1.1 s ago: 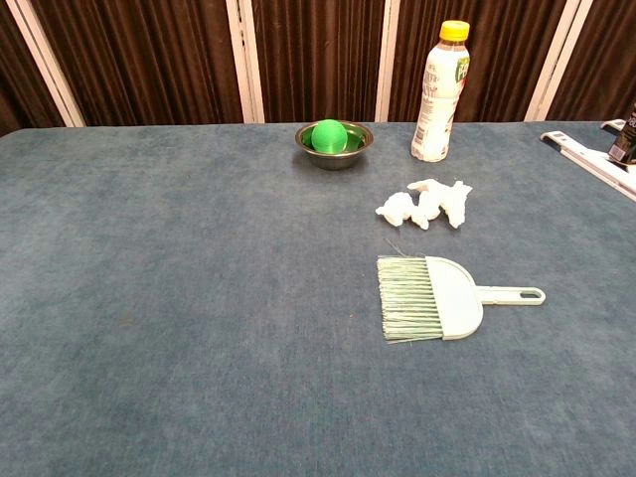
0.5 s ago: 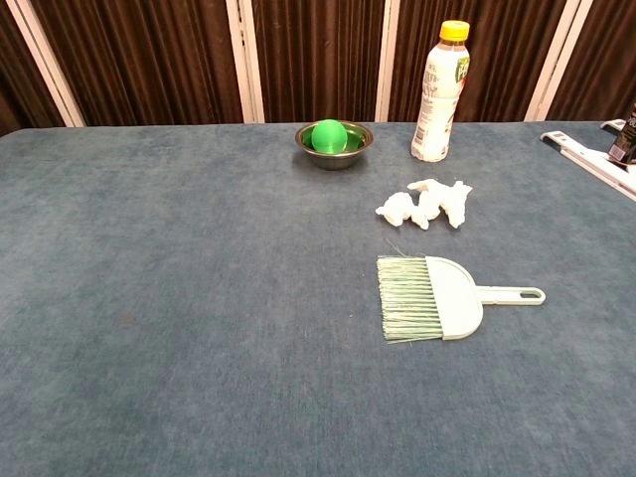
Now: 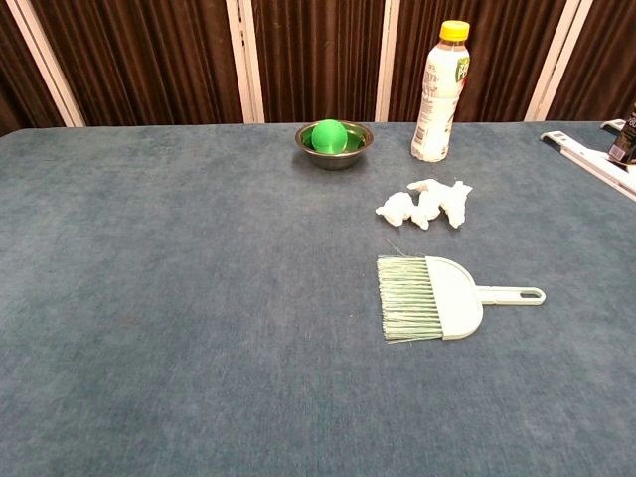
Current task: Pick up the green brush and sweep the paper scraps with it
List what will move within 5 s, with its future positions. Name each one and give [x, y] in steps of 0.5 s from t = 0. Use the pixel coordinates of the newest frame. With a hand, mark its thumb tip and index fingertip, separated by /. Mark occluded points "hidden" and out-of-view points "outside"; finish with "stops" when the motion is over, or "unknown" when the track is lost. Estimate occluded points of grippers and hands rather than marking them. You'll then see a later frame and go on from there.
pale green hand brush: [445, 298] [445, 298] [445, 298] [445, 298] [445, 298] [445, 298] [446, 298] [447, 299] [450, 261] [446, 216] [426, 198]
robot hand with orange thumb tip: outside outside [597, 217]/[583, 189] [523, 265]/[510, 239] [506, 285]/[496, 261] [505, 300]/[495, 275] [505, 310]/[498, 285] [504, 312]/[502, 291] [511, 260]/[508, 240] [506, 208]/[504, 191] [480, 185]/[478, 169]

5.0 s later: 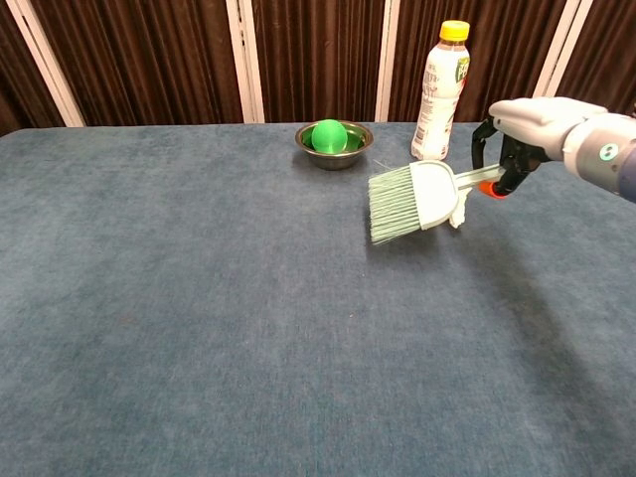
pale green hand brush: [425, 198] [462, 184] [552, 139] [501, 128] [471, 184] [520, 180] [576, 133] [522, 152] [465, 219] [471, 280] [484, 289]
large crumpled paper scrap: hidden hidden [458, 219] [458, 219] [458, 219] [472, 211] [484, 208] stops
round paper scrap: hidden hidden [508, 218] [510, 219] [510, 219] [511, 219] [552, 198] [562, 201] [562, 201] hidden [562, 201]
long twisted paper scrap: [442, 199] [457, 197] [501, 192] [526, 196] stops
small crumpled paper scrap: [457, 195] [466, 194] [491, 193] [467, 186] hidden [463, 188] [462, 188] [461, 188] hidden [461, 188] [461, 188]
robot hand with orange thumb tip: [480, 185]/[478, 169] [481, 183]/[479, 167] outside [553, 110]/[551, 91] [525, 164]/[522, 147] [577, 164]/[573, 146] outside [584, 126]/[579, 107] [527, 196]/[522, 178] [529, 257]/[523, 237] outside

